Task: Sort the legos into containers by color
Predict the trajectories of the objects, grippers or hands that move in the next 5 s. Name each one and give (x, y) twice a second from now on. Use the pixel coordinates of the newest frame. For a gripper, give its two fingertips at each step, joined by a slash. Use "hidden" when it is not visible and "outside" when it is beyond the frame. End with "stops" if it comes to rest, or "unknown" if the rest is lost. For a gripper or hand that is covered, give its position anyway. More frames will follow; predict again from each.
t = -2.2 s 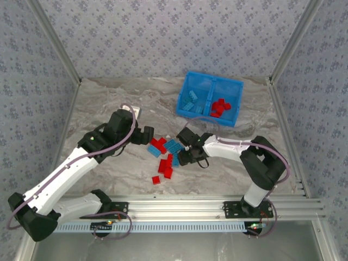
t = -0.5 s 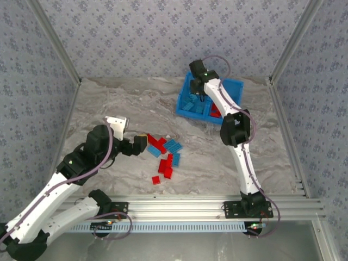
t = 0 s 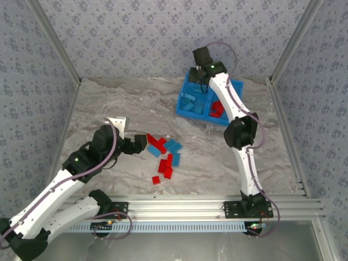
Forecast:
long red lego brick: (152, 140) (152, 140) (152, 140) (150, 139) (178, 114) (211, 99) (227, 104) (226, 107) stops
blue lego brick: (176, 160) (176, 160) (176, 160) (176, 160) (176, 160) (176, 160) (176, 160) (176, 160) (176, 160) (176, 160) (183, 154)
robot's left gripper: (123, 134)/(143, 136) (128, 146)/(147, 140) (144, 142)/(158, 133) (148, 143)/(154, 139) (166, 116)/(172, 115) (219, 101)/(224, 103) (222, 101)/(231, 105) (210, 95)/(224, 101) (145, 117)/(164, 124) (135, 130)/(155, 134) (136, 130)/(156, 134)
robot's right gripper: (193, 77)/(202, 79) (188, 100)/(207, 98) (198, 121)/(218, 119) (202, 120)/(222, 119) (211, 117)/(232, 119) (229, 125)/(250, 132) (233, 130)/(255, 138) (229, 137)/(249, 142) (184, 156)/(203, 155) (177, 164)/(186, 164) (181, 162)/(182, 162)

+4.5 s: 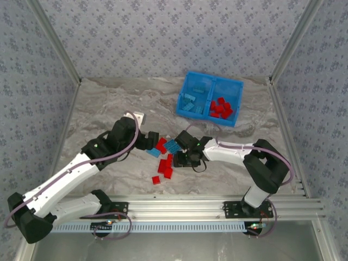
blue lego brick: (176, 160) (183, 154) (190, 147) hidden hidden (201, 96) stops
long red lego brick: (160, 144) (160, 144) (160, 144) (160, 144) (160, 144) (160, 144) (160, 144) (159, 142) (155, 140) (152, 139) (154, 137)
robot's left gripper: (135, 130)/(155, 134) (136, 130)/(156, 134) (137, 130)/(156, 134) (135, 130)/(154, 133) (130, 136)/(149, 138) (132, 143)/(151, 140) (147, 138)/(164, 140) (152, 138)/(163, 141) (146, 134)/(155, 135) (147, 136)/(160, 137) (151, 137)/(156, 138)
robot's right gripper: (177, 164)/(186, 164) (181, 162)/(183, 162) (195, 152)/(195, 152) (193, 99)/(193, 99) (199, 90)/(203, 90) (195, 86)/(207, 85) (204, 120)/(224, 118) (207, 121)/(227, 120) (207, 121)/(227, 120) (205, 122)/(225, 121) (208, 121)/(229, 121)

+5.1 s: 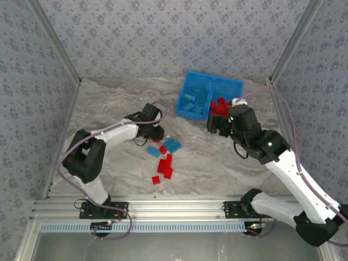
long red lego brick: (156, 136) (213, 94) (222, 99) (221, 103) stops
robot's left gripper: (155, 135)/(161, 135) (209, 96)/(214, 98) (221, 97)/(226, 100) (218, 94)/(230, 99) (166, 90)/(182, 97) (129, 127)/(150, 133) (129, 129)/(150, 134) (130, 129)/(151, 134) (130, 128)/(151, 133) (130, 129)/(151, 134) (124, 128)/(145, 132)
robot's right gripper: (212, 119)/(233, 121) (237, 122)/(258, 131) (241, 127)/(262, 136) (239, 129)/(260, 138) (198, 141)/(218, 140) (170, 146)/(188, 140) (166, 151)/(182, 142) (165, 148)/(178, 142) (170, 153)/(184, 145) (173, 149)/(181, 144) (177, 102)/(188, 98)

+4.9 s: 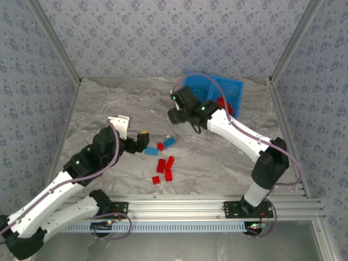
blue lego brick: (169, 142) (169, 142) (169, 142) hidden hidden hidden hidden hidden (195, 103) (193, 106) (192, 107)
robot's left gripper: (125, 127)/(146, 132) (125, 134)/(145, 139) (140, 134)/(158, 141) (161, 133)/(174, 143) (166, 141)/(173, 147) (170, 130)/(174, 133) (189, 85)/(195, 87) (195, 84)/(200, 85) (195, 80)/(204, 82) (162, 84)/(173, 87) (114, 131)/(136, 135)
robot's right gripper: (174, 115)/(185, 110) (189, 91)/(199, 88) (190, 87)/(205, 82) (202, 113)/(223, 105) (205, 128)/(224, 121) (204, 126)/(224, 120) (211, 124)/(232, 120) (215, 126)/(236, 122) (216, 126)/(237, 123) (199, 132)/(219, 128) (161, 147)/(175, 138)

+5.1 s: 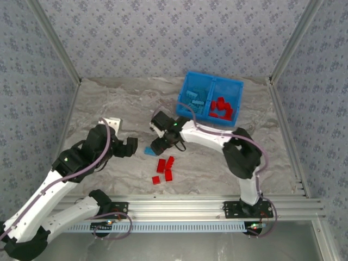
robot's left gripper: (111, 136)/(133, 139) (112, 137)/(134, 141) (114, 136)/(136, 139) (119, 135)/(141, 138) (119, 137)/(141, 140) (121, 139)/(142, 140) (135, 150)/(154, 147) (145, 151)/(161, 149) (151, 145)/(161, 145) (180, 98)/(190, 101) (192, 84)/(201, 86)
robot's right gripper: (158, 149)/(170, 140) (158, 147)/(162, 144) (168, 140)/(172, 137) (218, 98)/(224, 99) (219, 103)/(224, 104) (219, 98)/(228, 100) (206, 113)/(226, 114) (203, 121)/(223, 122) (203, 122)/(223, 122) (207, 120)/(227, 121) (213, 123)/(234, 125)

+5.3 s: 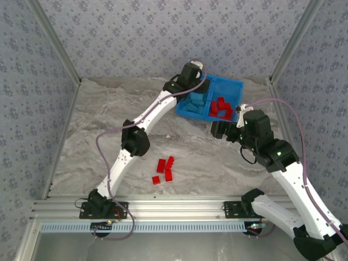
long red lego brick: (170, 163) (170, 163) (170, 163) (170, 163) hidden hidden hidden hidden (228, 102) stops
robot's left gripper: (191, 79)/(205, 82) (178, 70)/(198, 75) (136, 117)/(156, 124) (130, 132)/(150, 136) (132, 130)/(152, 135) (134, 129)/(153, 134) (142, 131)/(160, 136) (142, 137)/(160, 142) (144, 146)/(162, 150) (155, 159)/(170, 162) (160, 163)/(166, 164)
robot's right gripper: (215, 124)/(235, 126) (209, 131)/(228, 132) (174, 160)/(192, 159) (166, 165)/(179, 164) (178, 164)/(183, 164) (203, 134)/(208, 134) (227, 99)/(231, 100) (227, 93)/(234, 93) (226, 95)/(238, 97) (219, 113)/(239, 117) (221, 118)/(240, 123)

